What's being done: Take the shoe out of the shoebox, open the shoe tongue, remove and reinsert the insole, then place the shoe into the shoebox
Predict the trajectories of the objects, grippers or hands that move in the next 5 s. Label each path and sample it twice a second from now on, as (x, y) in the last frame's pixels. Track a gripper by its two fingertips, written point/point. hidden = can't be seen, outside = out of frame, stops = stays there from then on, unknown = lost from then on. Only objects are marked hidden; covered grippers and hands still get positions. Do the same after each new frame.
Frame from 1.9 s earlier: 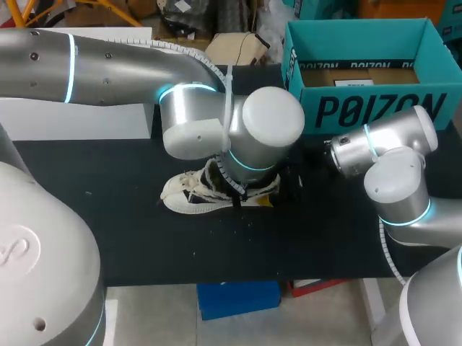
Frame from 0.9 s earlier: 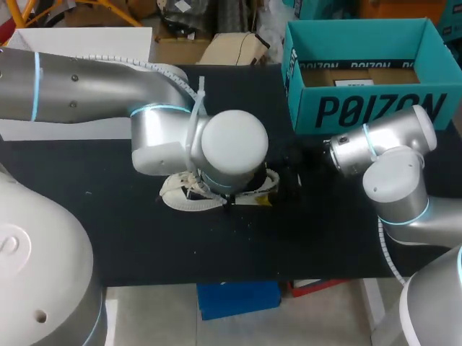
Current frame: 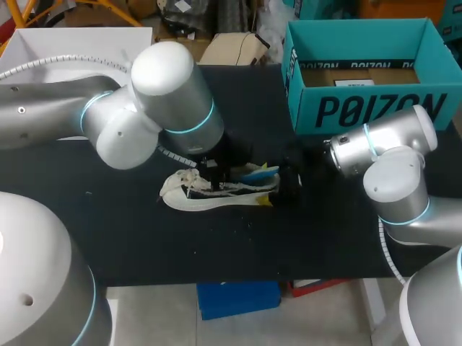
blue and white insole: (232, 179) (237, 180) (240, 177) (253, 170) (283, 152) (295, 130) (299, 124) (300, 121) (301, 109) (300, 91) (300, 77)
robot's left gripper: (231, 182)/(231, 183) (242, 177)/(242, 188) (253, 170)/(252, 180) (267, 172)/(266, 175) (297, 148)/(297, 151) (321, 115)/(321, 118) (315, 109)/(315, 112) (308, 104)/(308, 107) (307, 83)/(307, 84) (303, 60)/(303, 62) (303, 39)/(303, 41)

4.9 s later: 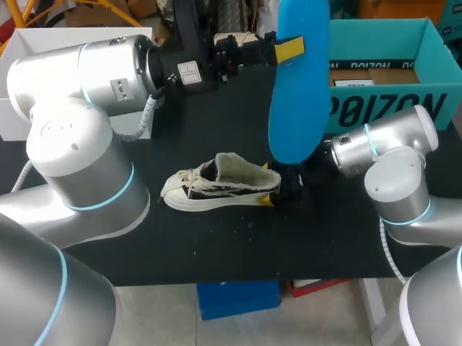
robot's right gripper: (257, 200)/(256, 178) (259, 201)/(258, 175) (283, 190)/(278, 161) (295, 187)/(287, 158) (297, 185)/(287, 155) (294, 185)/(283, 157) (285, 186)/(278, 157) (285, 186)/(278, 157) (274, 189)/(268, 161) (266, 194)/(259, 165) (259, 188)/(253, 160)

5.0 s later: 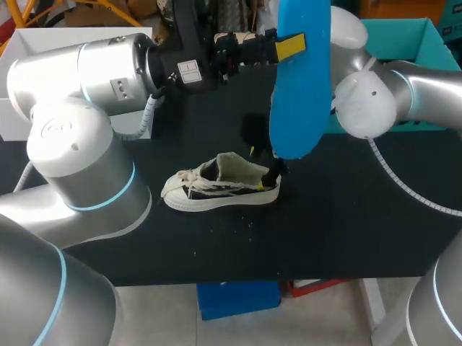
robot's right gripper: (259, 188)/(253, 160) (262, 192)/(254, 163) (261, 191)/(255, 163) (267, 192)/(262, 165) (267, 195)/(262, 169) (269, 198)/(264, 171) (272, 180)/(265, 151) (257, 185)/(247, 155) (239, 180)/(228, 151) (232, 181)/(221, 157) (227, 170)/(225, 166)

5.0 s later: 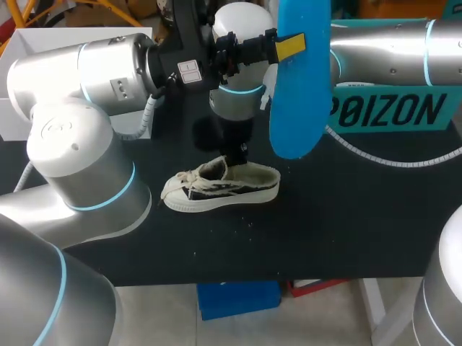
black and white canvas shoe: (220, 185) (221, 185) (232, 154) (244, 142) (242, 146) (240, 149) (242, 152) stops
robot's left gripper: (303, 38)/(303, 40) (303, 38)/(303, 40) (303, 38)/(303, 40) (303, 38)/(303, 40) (303, 38)/(303, 40) (303, 38)/(303, 40) (303, 38)/(303, 40) (303, 38)/(303, 40) (303, 38)/(303, 40) (303, 38)/(303, 40) (304, 48)/(305, 51)
robot's right gripper: (227, 170)/(225, 166) (229, 168)/(228, 167) (239, 139)/(239, 138) (250, 126)/(251, 125) (253, 129)/(254, 128) (247, 136)/(248, 136) (235, 148)/(246, 145) (228, 135)/(262, 132) (233, 123)/(266, 125) (242, 113)/(270, 126) (248, 100)/(268, 120)

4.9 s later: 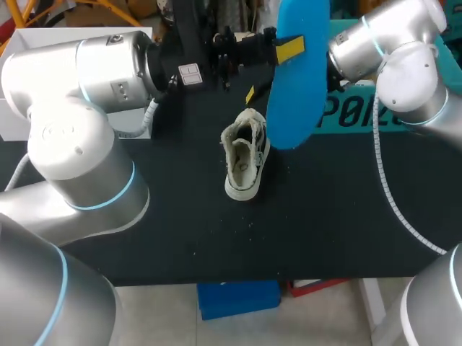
blue and white insole: (299, 70) (295, 79) (305, 110) (297, 128) (291, 144) (271, 158) (248, 169) (242, 172) (237, 158) (234, 145) (232, 136)
robot's left gripper: (302, 41)/(303, 43) (303, 64)/(303, 68) (318, 109)/(318, 114) (314, 143)/(313, 147) (312, 166)/(311, 168) (287, 180)/(286, 182) (262, 191)/(261, 193) (258, 195)/(258, 197) (253, 181)/(253, 182) (250, 166)/(250, 167) (252, 153)/(252, 155)
robot's right gripper: (247, 103)/(269, 123) (249, 102)/(267, 122) (255, 99)/(272, 120) (260, 102)/(274, 124) stops

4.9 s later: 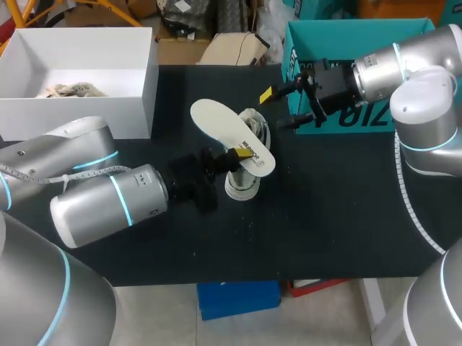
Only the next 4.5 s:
robot's left gripper: (251, 155)/(250, 157) (252, 154)/(252, 155) (252, 154)/(252, 156) (253, 154)/(252, 155) (252, 154)/(252, 155) (252, 153)/(252, 154) (255, 147)/(251, 167) (243, 151)/(236, 181) (246, 137)/(237, 171) (251, 125)/(240, 161)
robot's right gripper: (260, 102)/(274, 124) (257, 104)/(270, 126) (240, 119)/(247, 141) (225, 123)/(233, 144) (220, 135)/(223, 141) (219, 139)/(219, 140) stops

